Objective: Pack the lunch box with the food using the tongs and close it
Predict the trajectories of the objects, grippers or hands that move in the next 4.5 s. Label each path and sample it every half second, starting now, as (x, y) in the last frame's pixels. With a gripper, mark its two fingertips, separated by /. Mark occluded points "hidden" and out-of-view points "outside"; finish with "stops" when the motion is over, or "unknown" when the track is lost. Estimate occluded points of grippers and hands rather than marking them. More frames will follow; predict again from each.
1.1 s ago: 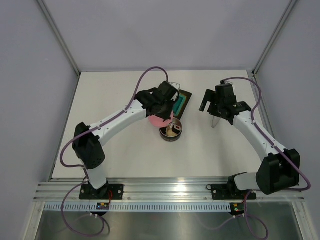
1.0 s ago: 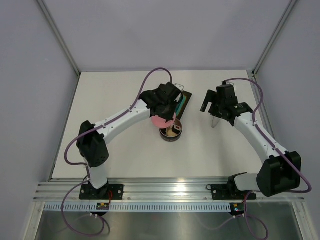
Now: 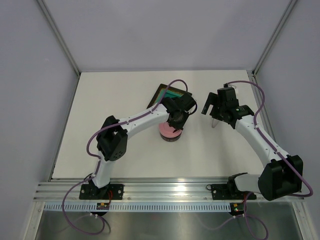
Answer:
robot's left gripper: (178, 129)/(178, 129) (178, 129)/(179, 130) (178, 128)/(180, 129) (162, 122)/(162, 122) (168, 129)/(168, 129) (168, 129)/(168, 129) (169, 129)/(169, 129) (163, 121)/(163, 121) (163, 125)/(163, 125) (146, 109)/(152, 109)
robot's right gripper: (204, 111)/(220, 117) (204, 111)/(220, 117) (204, 111)/(220, 117) (186, 118)/(186, 118) (175, 126)/(175, 126) (178, 120)/(178, 120) (177, 126)/(177, 126) (177, 117)/(177, 117) (177, 121)/(177, 121) (195, 100)/(214, 104)

